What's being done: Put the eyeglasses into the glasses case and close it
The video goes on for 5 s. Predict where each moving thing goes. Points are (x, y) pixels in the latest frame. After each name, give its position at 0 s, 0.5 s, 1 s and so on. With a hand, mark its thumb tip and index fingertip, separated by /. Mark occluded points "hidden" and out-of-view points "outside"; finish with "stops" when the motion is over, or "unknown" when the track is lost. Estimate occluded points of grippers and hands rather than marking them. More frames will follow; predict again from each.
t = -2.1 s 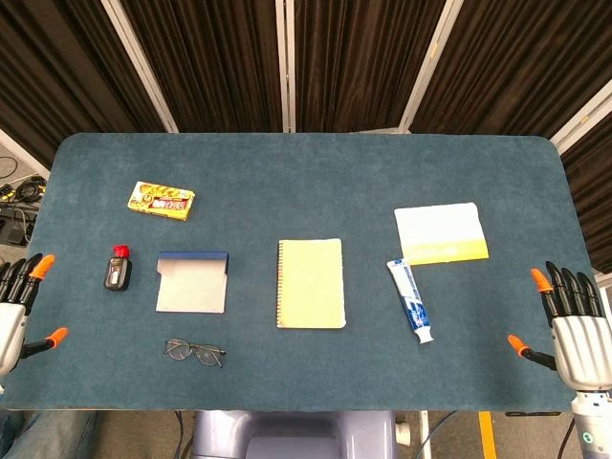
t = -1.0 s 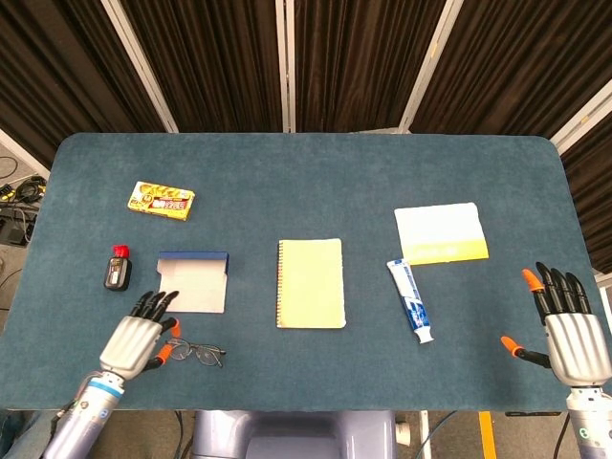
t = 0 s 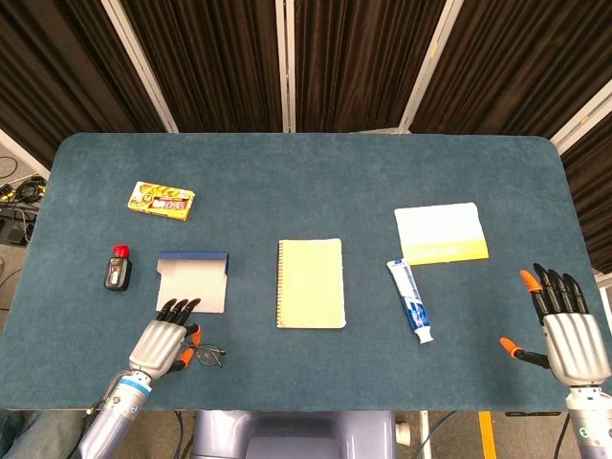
thin-framed eyeglasses: (194, 352) (193, 354) (193, 341) (192, 291) (193, 280) (191, 278) (191, 279) (193, 277) (195, 270) (196, 268) (198, 266)
left robot hand: (191, 350)/(197, 344) (192, 350)/(195, 347) (192, 337)/(194, 335) (190, 287)/(191, 286) (191, 276)/(193, 271) (190, 277)/(199, 251) (197, 296)/(209, 234) (199, 289)/(214, 229) (200, 280)/(214, 220) (195, 276)/(209, 216) (194, 273)/(208, 213)

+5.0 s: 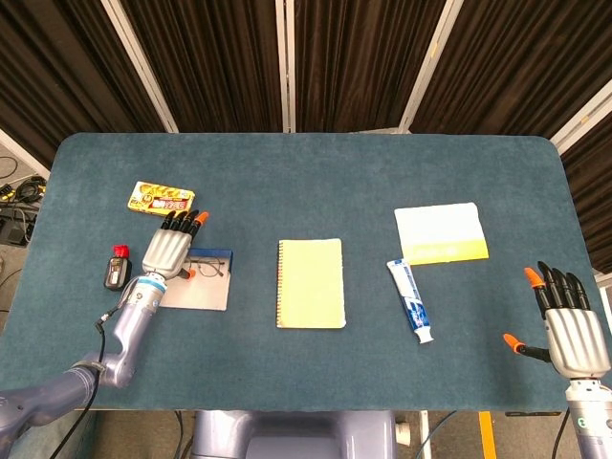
blue glasses case: (196, 278) (196, 277) (196, 277) (196, 277) (196, 277) (196, 277) (196, 277) (196, 277) (196, 276) (197, 269) (200, 265)
left robot hand: (194, 273)/(208, 212) (194, 266)/(205, 206) (197, 263)/(207, 204) (190, 277)/(201, 224) (186, 311)/(196, 288) (190, 310)/(198, 293) (194, 310)/(204, 289) (196, 310)/(205, 289) (196, 308)/(204, 288) (195, 298)/(204, 284) (194, 286)/(201, 280)

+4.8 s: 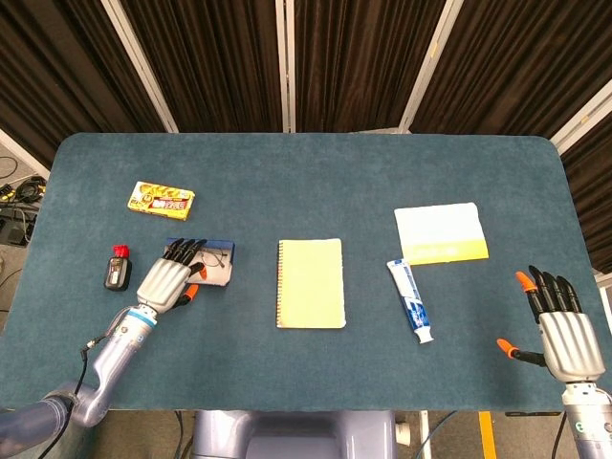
thin-framed eyeglasses: (201, 256) (201, 268) (198, 284) (189, 301) hidden hidden hidden hidden hidden hidden hidden
blue glasses case: (199, 261) (201, 270) (199, 286) (193, 300) stops
left robot hand: (196, 285)/(205, 277) (191, 287)/(196, 283) (183, 299)/(188, 297) (179, 306)/(184, 303) (186, 301)/(195, 285) (182, 307)/(203, 248) (179, 318)/(207, 267) (185, 313)/(203, 288) (184, 310)/(199, 285) (184, 310)/(199, 285) (180, 312)/(204, 253)

